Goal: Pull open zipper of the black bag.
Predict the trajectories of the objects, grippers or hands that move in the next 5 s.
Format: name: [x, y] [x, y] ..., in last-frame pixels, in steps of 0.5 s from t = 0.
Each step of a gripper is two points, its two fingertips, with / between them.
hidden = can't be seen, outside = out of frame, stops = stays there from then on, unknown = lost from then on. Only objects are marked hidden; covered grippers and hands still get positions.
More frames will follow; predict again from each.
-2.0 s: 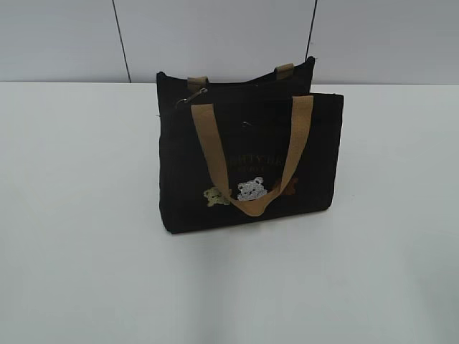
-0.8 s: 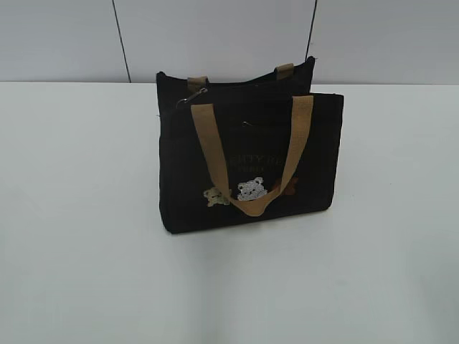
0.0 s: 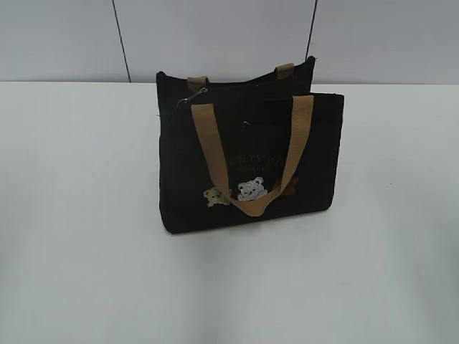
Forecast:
robot's left gripper: outside outside/[24, 54] [101, 43]/[111, 64] [154, 64]/[157, 83] [168, 86]/[170, 93] [171, 88]/[171, 90] [169, 72]/[170, 75] stops
robot's right gripper: outside outside outside outside [164, 15]/[169, 0] [166, 60]/[165, 44] [168, 69]/[166, 52] [168, 60]/[168, 44] [179, 102]/[176, 87] [179, 96]/[174, 79] [181, 93]/[175, 75]

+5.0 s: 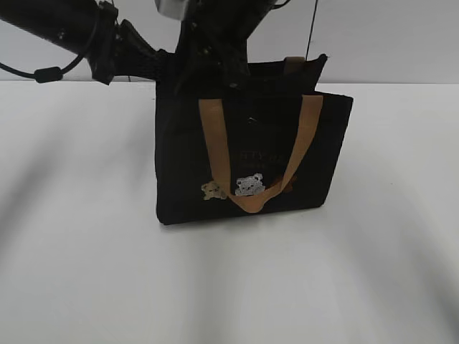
robot's left gripper: [168, 69]/[169, 71] [168, 70]/[168, 72] [167, 70]/[168, 73] [171, 79]/[172, 81] [170, 86]/[170, 88] [164, 92]/[164, 94] [163, 93]/[163, 95] [162, 92]/[163, 94] [162, 92]/[163, 94] [162, 90]/[163, 92] [117, 31]/[139, 46]
robot's right gripper: [181, 93]/[175, 75] [190, 102]/[184, 86] [186, 95]/[185, 91] [186, 72]/[186, 69] [207, 57]/[208, 55] [270, 36]/[270, 36] [304, 36]/[304, 36] [312, 36]/[312, 36] [319, 37]/[319, 37] [318, 37]/[318, 37] [319, 18]/outside

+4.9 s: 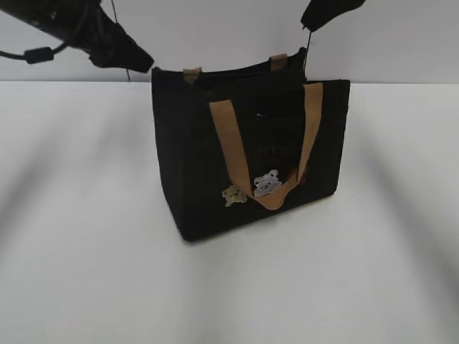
robot's left gripper: [139, 53]/[152, 70] [18, 15]/[55, 22] outside outside outside stops
robot's right gripper: [308, 27]/[319, 10] outside outside outside outside outside stops

